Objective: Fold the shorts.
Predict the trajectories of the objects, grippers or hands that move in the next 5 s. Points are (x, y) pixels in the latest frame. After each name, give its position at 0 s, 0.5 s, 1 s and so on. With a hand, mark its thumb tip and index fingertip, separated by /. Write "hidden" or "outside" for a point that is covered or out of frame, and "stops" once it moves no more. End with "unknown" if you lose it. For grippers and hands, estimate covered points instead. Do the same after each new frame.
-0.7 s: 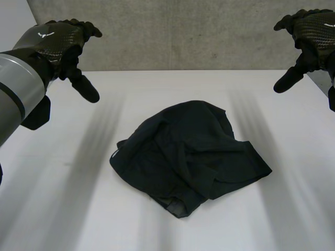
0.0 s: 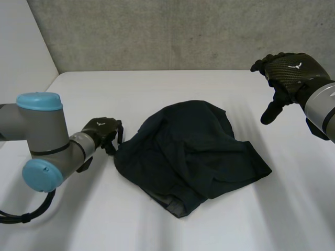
dark shorts: (186, 156) (186, 156) (186, 156) (186, 156) (186, 156) (178, 148) (154, 128) (80, 90) (92, 113) stops
left gloved robot hand: (114, 153)/(120, 142) (109, 158)/(122, 135) (105, 151)/(120, 125) (108, 121)/(114, 110) (119, 128)/(129, 90) (117, 144)/(128, 118) (98, 88)/(102, 81) (201, 136)/(215, 100) (140, 134)/(150, 103) (95, 123)/(102, 99) (113, 142)/(119, 122)
right gloved robot hand: (264, 121)/(252, 70) (259, 128)/(246, 77) (255, 134)/(240, 85) (252, 138)/(236, 90) (251, 140)/(235, 93) (247, 147)/(229, 99) (245, 148)/(226, 101) (258, 128)/(242, 77) (258, 131)/(243, 82) (255, 140)/(238, 93) (254, 145)/(237, 100)

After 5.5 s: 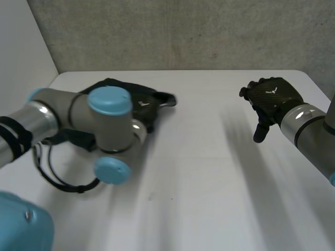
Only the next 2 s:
dark shorts: (105, 112) (145, 129) (170, 139) (169, 138) (166, 131)
left gloved robot hand: (151, 129)/(159, 110) (171, 116)/(186, 75) (139, 125)/(153, 78) (95, 139)/(102, 116) (102, 135)/(108, 125)
right gloved robot hand: (258, 140)/(241, 95) (273, 127)/(257, 79) (236, 161)/(227, 113) (186, 194)/(181, 166) (201, 161)/(194, 147)

